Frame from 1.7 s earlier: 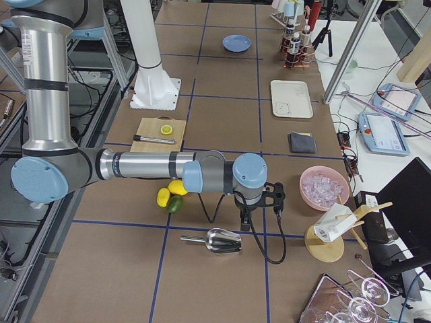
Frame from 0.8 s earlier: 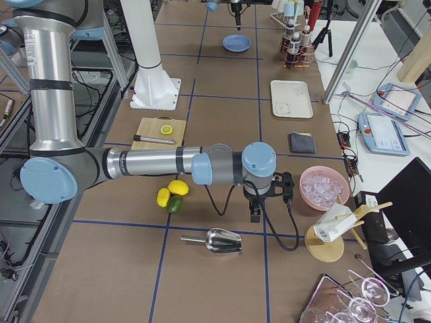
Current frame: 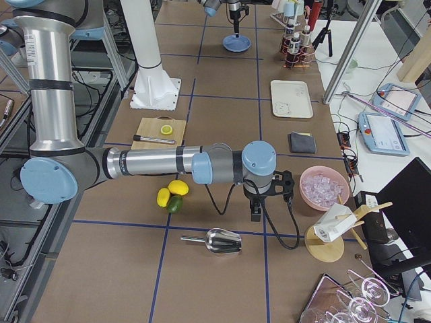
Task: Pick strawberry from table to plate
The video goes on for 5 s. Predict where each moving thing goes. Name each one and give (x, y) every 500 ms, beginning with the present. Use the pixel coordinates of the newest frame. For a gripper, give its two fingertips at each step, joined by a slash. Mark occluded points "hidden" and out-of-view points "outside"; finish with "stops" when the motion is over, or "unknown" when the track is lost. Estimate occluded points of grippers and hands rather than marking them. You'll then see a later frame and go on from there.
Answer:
blue plate: (236, 43) (236, 43) (238, 41) (240, 37) (242, 49) (243, 62) (240, 77) (230, 92) (230, 93) stops
robot's left gripper: (237, 34)/(236, 39) (236, 37)/(236, 40) (236, 39)/(236, 39) (238, 34)/(238, 34) (250, 24)/(250, 25) (249, 43)/(249, 43) (232, 74)/(232, 74) (224, 84)/(224, 84) (226, 80)/(229, 82) (236, 66)/(242, 69) (240, 59)/(245, 62)
robot's right gripper: (254, 191)/(255, 215) (255, 190)/(255, 215) (255, 189)/(256, 214) (256, 188)/(257, 212) (264, 181)/(266, 205) (264, 173)/(265, 196) (266, 162)/(266, 183) (265, 156)/(264, 177) (263, 155)/(263, 176) (252, 158)/(251, 177) (237, 162)/(235, 179)

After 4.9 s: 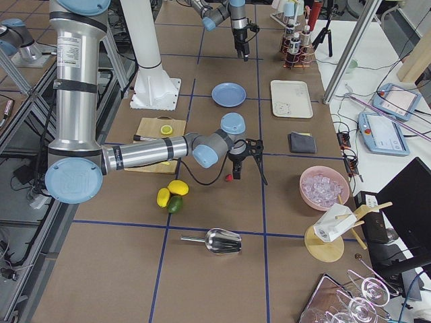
robot's left gripper: (239, 59)/(245, 63) (240, 58)/(245, 62) (240, 59)/(246, 62) (240, 59)/(246, 63) (240, 59)/(246, 63) (242, 57)/(247, 61) (248, 49)/(252, 54) (250, 39)/(251, 45) (253, 28)/(251, 36) stops
robot's right gripper: (240, 160)/(239, 178) (233, 166)/(231, 182) (230, 168)/(229, 184) (230, 171)/(229, 183) (230, 173)/(230, 182) (232, 167)/(232, 173) (241, 134)/(241, 139) (239, 101)/(239, 106) (234, 93)/(234, 97) stops

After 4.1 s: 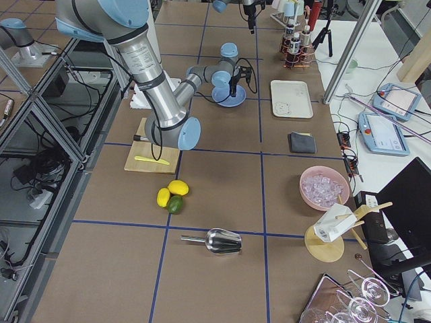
robot's left gripper: (253, 28)/(251, 35) (253, 28)/(252, 35) (253, 27)/(252, 35) (253, 27)/(252, 34) (254, 16)/(252, 23) (254, 0)/(251, 7) outside/(247, 3) outside/(243, 3) outside/(241, 1) stops
robot's right gripper: (234, 93)/(234, 97) (233, 93)/(233, 97) (232, 93)/(231, 98) (238, 86)/(235, 98) (259, 104)/(259, 117) (264, 148)/(269, 164) (244, 196)/(251, 217) (235, 206)/(241, 229) (239, 201)/(244, 225) stops

